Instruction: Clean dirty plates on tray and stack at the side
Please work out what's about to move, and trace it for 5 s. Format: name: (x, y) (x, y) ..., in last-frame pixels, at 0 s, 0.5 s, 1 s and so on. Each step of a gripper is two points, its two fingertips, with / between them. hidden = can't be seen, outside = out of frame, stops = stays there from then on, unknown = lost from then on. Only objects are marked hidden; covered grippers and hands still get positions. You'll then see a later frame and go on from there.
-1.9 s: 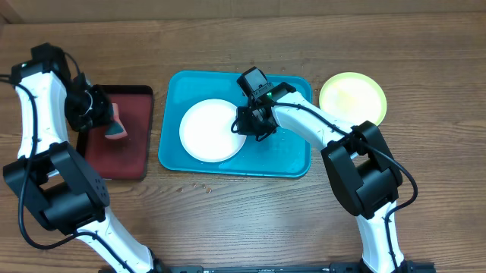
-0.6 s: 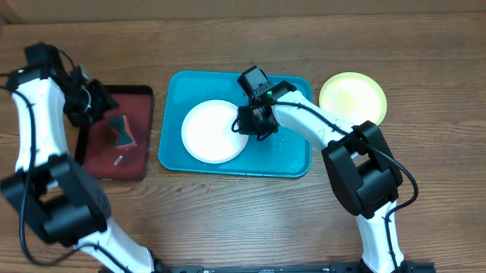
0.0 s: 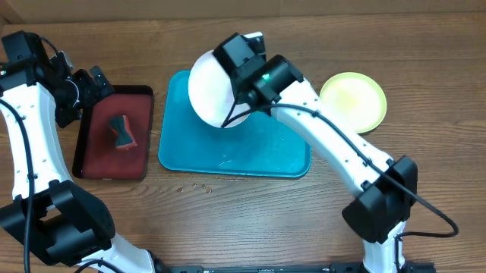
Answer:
white plate: (221, 89) (227, 81) (238, 64) (257, 86) (316, 68) (346, 88) (356, 99) (353, 102) stops
robot's right gripper: (258, 81)/(259, 81) (251, 72)/(251, 71) (251, 61)/(251, 61) (293, 67)/(293, 67) (390, 77)/(390, 77) (388, 105)/(388, 106) (366, 105)/(389, 125) (351, 110)/(382, 127) (310, 159)/(346, 159) (313, 157)/(351, 156) (320, 163)/(355, 153)

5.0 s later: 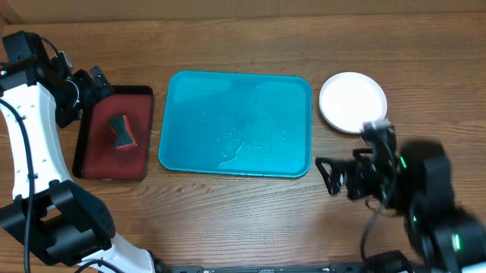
robot's left gripper: (82, 113)/(113, 90) (82, 113)/(113, 90) (82, 113)/(113, 90) (82, 113)/(113, 90) (82, 113)/(113, 90) (82, 113)/(113, 90) (82, 113)/(113, 90) (78, 120)/(116, 99) (131, 143)/(170, 141) (135, 158)/(174, 158) (134, 155)/(175, 157)
robot's right gripper: (320, 163)/(355, 153) (343, 168)/(381, 158) (351, 152)/(390, 145) (357, 152)/(396, 152) stops

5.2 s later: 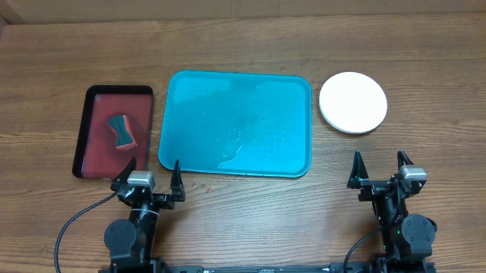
robot's left gripper: (135, 159)/(175, 160) (123, 163)/(163, 158) stops

